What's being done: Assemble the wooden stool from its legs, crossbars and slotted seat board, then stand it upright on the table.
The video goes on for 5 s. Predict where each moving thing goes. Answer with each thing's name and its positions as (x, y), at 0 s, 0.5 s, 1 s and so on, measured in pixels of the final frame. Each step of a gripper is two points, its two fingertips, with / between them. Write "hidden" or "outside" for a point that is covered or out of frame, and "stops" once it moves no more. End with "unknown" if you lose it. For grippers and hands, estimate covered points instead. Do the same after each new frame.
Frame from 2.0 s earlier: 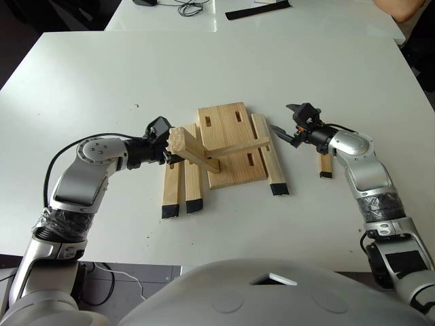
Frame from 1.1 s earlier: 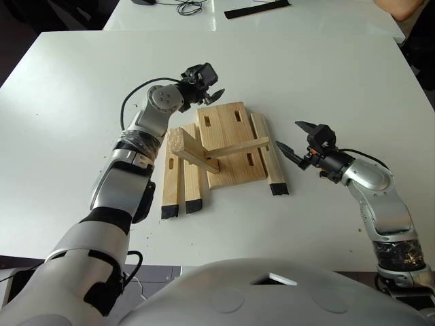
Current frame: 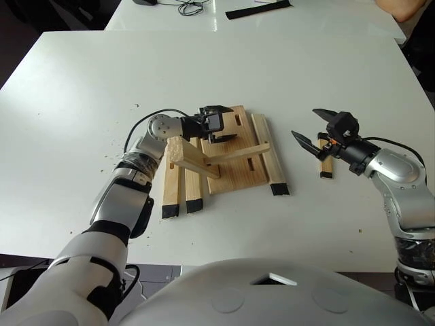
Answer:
slotted wooden seat board: (232, 149) (233, 153) (232, 154) (232, 154) (237, 156) (240, 160) stops
wooden leg with rough end: (193, 158) (192, 165) (192, 166) (192, 166) (190, 164) (189, 160) stops
thin wooden crossbar: (237, 154) (237, 161) (237, 162) (237, 162) (238, 167) (237, 170) stops
left gripper: (234, 110)/(237, 135) (225, 93)/(233, 117) (190, 81)/(200, 104) (181, 89)/(189, 113) (204, 97)/(207, 122) (178, 76)/(189, 100) (164, 107)/(179, 129) (156, 152)/(174, 173) (151, 181)/(172, 199) stops
right gripper: (313, 110)/(292, 130) (310, 122)/(290, 142) (311, 125)/(290, 145) (307, 122)/(287, 141) (311, 119)/(290, 138) (326, 126)/(302, 144) (344, 137)/(317, 152) (363, 149)/(332, 161) (373, 155)/(341, 166) (371, 153)/(339, 164) (369, 152)/(337, 163)

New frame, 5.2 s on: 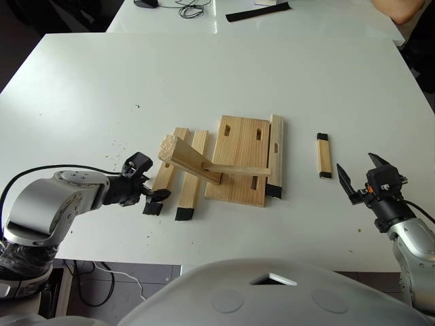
wooden leg with black tip: (167, 171) (167, 171) (170, 172) (169, 153) (167, 99) (182, 11) (217, 16) (257, 23) (284, 42) (290, 53) (295, 62)
left gripper: (150, 179)/(171, 193) (150, 185)/(172, 197) (158, 183)/(176, 190) (155, 166)/(172, 171) (151, 117)/(169, 121) (169, 17)/(191, 25) (210, 3)/(226, 12) (222, 25)/(237, 65) (225, 65)/(236, 100) (226, 85)/(234, 121) (232, 92)/(232, 125)
right gripper: (368, 153)/(336, 163) (370, 151)/(338, 162) (367, 147)/(336, 160) (365, 143)/(334, 155) (363, 133)/(333, 146) (369, 85)/(339, 102) (383, 0)/(355, 18) (362, 2)/(333, 11) (338, 15)/(312, 45) (294, 16)/(292, 54) (281, 31)/(281, 70)

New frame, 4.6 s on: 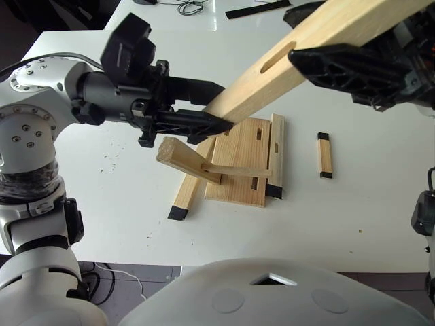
slotted wooden seat board: (240, 160) (240, 160) (240, 160) (240, 160) (239, 159) (240, 161) (241, 164) (241, 164) (242, 157) (242, 150) (242, 149)
wooden leg with rough end: (188, 160) (188, 160) (188, 160) (188, 160) (187, 159) (190, 160) (192, 161) (194, 160) (198, 152) (202, 144) (201, 141)
thin wooden crossbar: (237, 170) (237, 170) (237, 170) (237, 170) (236, 169) (239, 172) (242, 174) (242, 173) (243, 165) (245, 155) (243, 153)
wooden leg with black tip: (291, 54) (296, 65) (322, 119) (317, 156) (300, 167) (300, 171) (300, 175) (293, 174) (289, 162) (289, 149) (287, 149)
left gripper: (226, 88)/(234, 125) (233, 92)/(231, 125) (177, 114)/(180, 141) (163, 134)/(169, 163) (172, 139)/(178, 172) (179, 144)/(189, 182) (196, 150)/(201, 184) (208, 150)/(207, 179) (210, 143)/(211, 171) (213, 136)/(216, 163) (211, 135)/(216, 164)
right gripper: (284, 16)/(288, 55) (280, 35)/(279, 73) (302, 104)/(298, 133) (297, 144)/(291, 168) (283, 155)/(276, 178) (282, 160)/(277, 182) (280, 164)/(276, 188) (274, 164)/(272, 189) (272, 154)/(270, 177) (271, 143)/(271, 164) (270, 146)/(268, 166)

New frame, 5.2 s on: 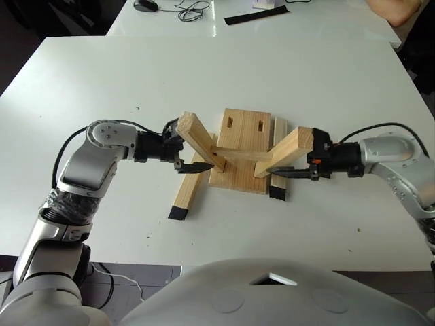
slotted wooden seat board: (243, 150) (247, 158) (247, 158) (247, 158) (249, 156) (252, 155) stops
thin wooden crossbar: (242, 154) (243, 164) (243, 164) (243, 164) (248, 162) (249, 159) stops
wooden leg with black tip: (285, 151) (288, 167) (288, 167) (288, 167) (289, 167) (291, 164) stops
pale wooden leg with black tip: (279, 158) (283, 159) (283, 159) (283, 159) (286, 160) (288, 160) (289, 160) (289, 160) (292, 159) (303, 160) (308, 160)
left gripper: (208, 136)/(215, 166) (175, 133)/(182, 164) (192, 93)/(203, 123) (209, 52)/(225, 82) (225, 57)/(245, 85) (197, 61)/(220, 81) (183, 87)/(204, 107) (193, 126)/(209, 152) (186, 124)/(203, 148) (185, 123)/(202, 147) (195, 127)/(210, 153)
right gripper: (269, 150)/(266, 170) (313, 149)/(302, 177) (322, 81)/(292, 96) (331, 14)/(282, 16) (255, 77)/(233, 102) (312, 75)/(292, 93) (336, 91)/(317, 100) (291, 143)/(276, 156) (301, 149)/(284, 164) (315, 148)/(297, 165) (309, 143)/(294, 161)

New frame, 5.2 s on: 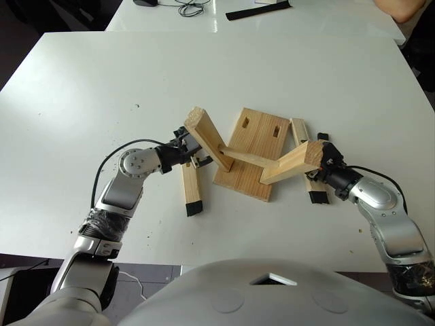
slotted wooden seat board: (253, 153) (249, 150) (248, 148) (248, 148) (246, 148) (245, 148) (245, 148) (249, 143) stops
wooden leg with rough end: (207, 138) (217, 146) (220, 149) (220, 149) (215, 148) (211, 147) (211, 147) (212, 143) (215, 140) stops
thin wooden crossbar: (249, 158) (257, 155) (260, 153) (260, 153) (256, 153) (253, 153) (253, 153) (254, 147) stops
wooden leg with black tip: (292, 163) (302, 148) (307, 143) (307, 143) (302, 143) (299, 144) (299, 144) (300, 136) (300, 142) stops
wooden leg with black tip: (190, 170) (190, 170) (190, 170) (190, 170) (190, 170) (190, 170) (190, 170) (190, 170) (190, 170) (187, 170) (172, 169)
pale wooden leg with black tip: (308, 160) (308, 160) (308, 160) (308, 160) (308, 160) (308, 160) (308, 160) (308, 160) (308, 160) (308, 160) (329, 162)
short crossbar with black ends: (325, 156) hidden (325, 156) (325, 156) (325, 156) (325, 156) (325, 156) hidden (325, 156) (325, 156) (337, 153)
left gripper: (201, 129)/(215, 157) (207, 140)/(222, 167) (205, 140)/(220, 165) (200, 134)/(213, 159) (196, 129)/(208, 156) (163, 105)/(190, 120) (152, 96)/(190, 105) (182, 92)/(217, 112) (185, 101)/(214, 126) (192, 135)/(213, 159) (175, 130)/(196, 154)
right gripper: (301, 141)/(289, 158) (289, 131)/(278, 144) (290, 135)/(277, 148) (298, 151)/(281, 162) (297, 156)/(279, 167) (351, 122)/(327, 127) (399, 94)/(365, 95) (335, 65)/(303, 69) (352, 98)/(323, 102) (319, 129)/(293, 134) (339, 135)/(315, 139)

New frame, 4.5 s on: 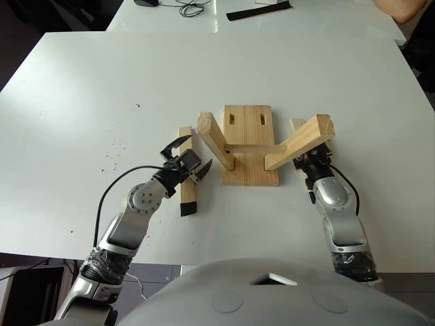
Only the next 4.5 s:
slotted wooden seat board: (248, 145) (248, 145) (248, 145) (248, 145) (250, 146) (244, 146) (239, 153) (236, 154) (235, 156) (243, 169)
wooden leg with rough end: (215, 140) (215, 140) (215, 140) (215, 140) (219, 143) (251, 151) (291, 154) (285, 157) (282, 156) (307, 165)
thin wooden crossbar: (255, 149) (255, 149) (255, 149) (255, 149) (259, 150) (276, 139) (284, 130) (280, 132) (278, 130) (289, 141)
wooden leg with black tip: (300, 142) (300, 142) (300, 142) (300, 142) (305, 142) (307, 117) (296, 99) (293, 100) (290, 100) (291, 106)
wooden leg with black tip: (187, 170) (172, 169) (165, 168) stops
pale wooden leg with black tip: (308, 160) (329, 162) (338, 163) stops
short crossbar with black ends: (325, 156) (337, 153) (343, 151) stops
left gripper: (192, 135)/(213, 159) (175, 130)/(196, 154) (180, 125)/(201, 149) (191, 102)/(213, 129) (203, 119)/(228, 145) (224, 123)/(243, 153) (245, 129)/(262, 159) (213, 72)/(233, 103) (213, 98)/(227, 126) (222, 118)/(233, 148)
right gripper: (319, 129)/(293, 134) (339, 135)/(315, 139) (345, 135)/(322, 142) (306, 158)/(290, 174) (286, 172)/(274, 191) (296, 158)/(281, 172) (312, 140)/(290, 149) (295, 172)/(279, 184) (284, 178)/(270, 194) (304, 153)/(289, 166)

